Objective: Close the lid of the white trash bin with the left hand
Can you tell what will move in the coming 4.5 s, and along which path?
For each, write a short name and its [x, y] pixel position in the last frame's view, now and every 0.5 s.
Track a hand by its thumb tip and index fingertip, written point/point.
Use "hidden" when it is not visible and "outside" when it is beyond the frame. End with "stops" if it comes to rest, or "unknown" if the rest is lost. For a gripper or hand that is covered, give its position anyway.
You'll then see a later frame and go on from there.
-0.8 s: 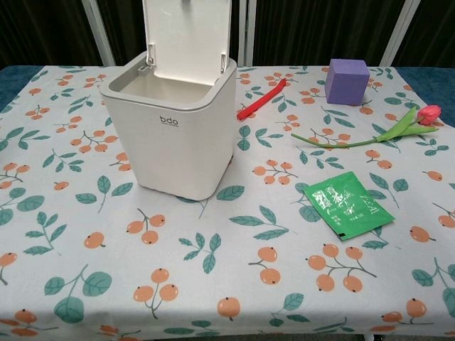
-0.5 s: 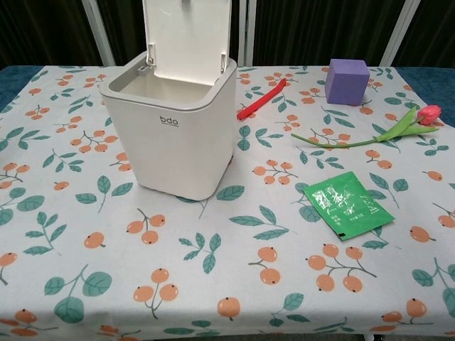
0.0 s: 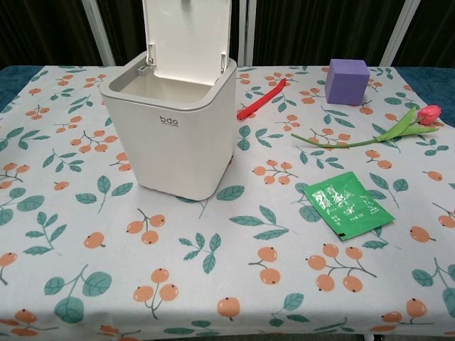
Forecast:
white trash bin lid: [187, 38] [187, 38] [187, 38] [187, 38] [185, 38] [177, 40] [170, 56] [169, 77] stops
left robot hand: outside outside outside outside outside outside [111, 19]/[138, 36] [112, 54]/[132, 78] [120, 66]/[140, 88] [122, 70]/[141, 90]

